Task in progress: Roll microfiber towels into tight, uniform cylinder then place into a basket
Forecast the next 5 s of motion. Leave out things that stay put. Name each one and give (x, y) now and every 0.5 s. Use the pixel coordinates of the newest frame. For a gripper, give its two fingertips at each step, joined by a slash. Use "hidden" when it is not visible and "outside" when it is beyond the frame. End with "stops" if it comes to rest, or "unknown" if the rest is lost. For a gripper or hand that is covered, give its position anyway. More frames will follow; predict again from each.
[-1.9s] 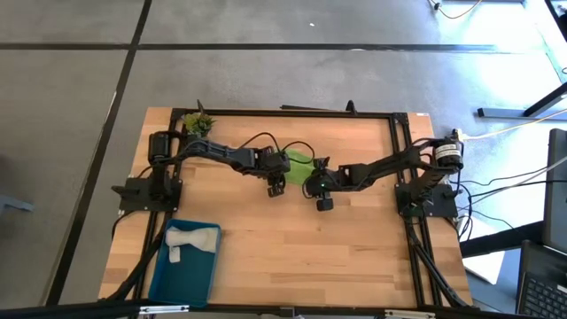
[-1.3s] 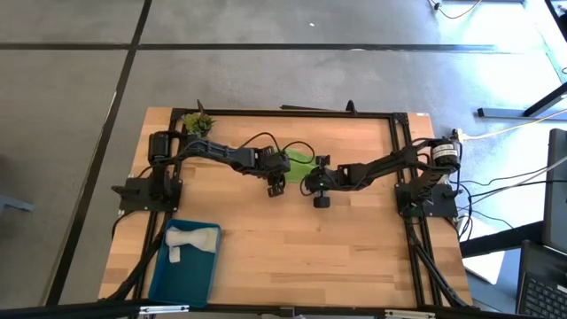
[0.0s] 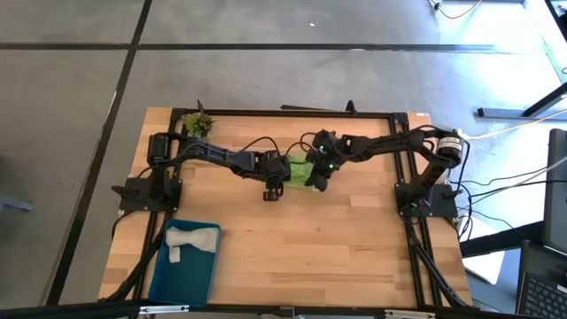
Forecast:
green microfiber towel: (293, 172) (292, 169) (291, 167) (290, 171) (289, 174) (288, 177) (286, 179) (284, 178) (284, 178) (282, 174) (282, 174)
robot's left gripper: (280, 178)/(279, 183) (280, 178)/(280, 183) (281, 177)/(280, 183) (277, 186)/(276, 190) (277, 193)/(276, 195) (276, 200)/(276, 200) (277, 204)/(277, 204) (276, 204)/(276, 204) (277, 198)/(276, 201) (273, 192)/(273, 194) (272, 195)/(271, 197)
robot's right gripper: (305, 185)/(305, 185) (310, 176)/(310, 176) (309, 162)/(309, 162) (305, 169)/(305, 169) (305, 167)/(305, 167) (304, 170)/(304, 170) (304, 169)/(304, 169) stops

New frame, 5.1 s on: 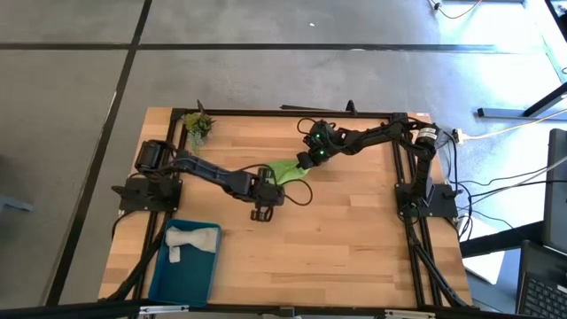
robot's left gripper: (272, 194)/(271, 197) (272, 179)/(272, 180) (274, 181)/(274, 182) (277, 186)/(277, 186) (276, 179)/(276, 179) (275, 168)/(275, 168) stops
robot's right gripper: (299, 168)/(299, 168) (299, 168)/(299, 168) (299, 168)/(299, 168) (299, 168)/(299, 168) (299, 168)/(299, 168) (299, 168)/(299, 168) (299, 168)/(299, 168) (299, 168)/(299, 168) (296, 169)/(298, 168) (299, 156)/(300, 153) (297, 173)/(297, 168)

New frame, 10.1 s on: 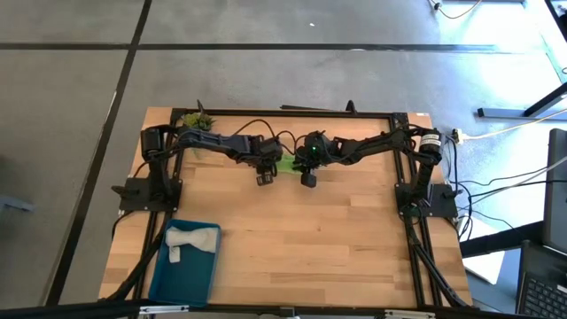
robot's left gripper: (268, 161)/(269, 165) (268, 157)/(270, 168) (268, 156)/(271, 169) (269, 156)/(272, 168) (269, 156)/(272, 168) (269, 156)/(272, 168) (269, 156)/(272, 168) (269, 156)/(272, 168) (270, 153)/(271, 166) (280, 147)/(279, 161) (286, 155)/(283, 168)

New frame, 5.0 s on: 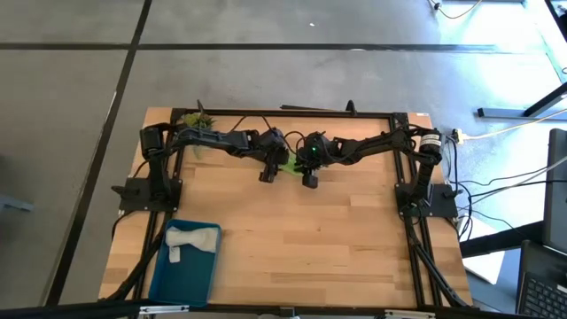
green microfiber towel: (283, 161) (283, 162) (283, 163) (283, 164) (283, 166) (280, 166) (275, 163) (259, 163) (233, 191) (208, 226) (190, 248)
robot's left gripper: (286, 155)/(283, 168) (284, 158)/(282, 171) (283, 159)/(281, 170) (280, 166)/(280, 167) (280, 167)/(280, 167) (278, 167)/(278, 167) (273, 164)/(273, 164) (259, 165)/(259, 165) (231, 187)/(231, 188) (208, 225)/(208, 225) (190, 249)/(190, 249)
robot's right gripper: (295, 171)/(295, 165) (295, 171)/(295, 165) (295, 171)/(295, 165) (293, 170)/(293, 165) (290, 175)/(290, 166) (297, 171)/(298, 160) (311, 174)/(311, 161) (312, 177)/(312, 164) (312, 178)/(312, 165) (311, 184)/(310, 171) (305, 185)/(303, 171)

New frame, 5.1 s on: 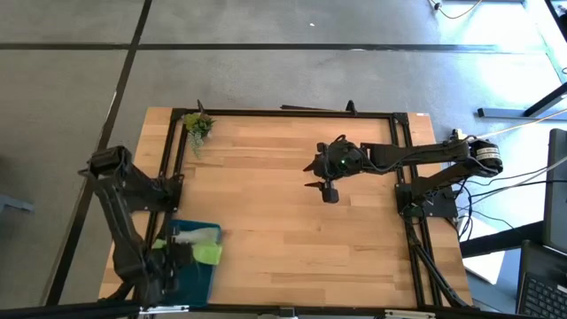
robot's left gripper: (187, 252)/(187, 253) (186, 261)/(186, 261) (187, 262)/(187, 262) (188, 261)/(188, 262) (188, 261)/(188, 262) (188, 262)/(187, 263) (188, 263)/(188, 264) (188, 262)/(188, 264) (189, 258)/(189, 267) stops

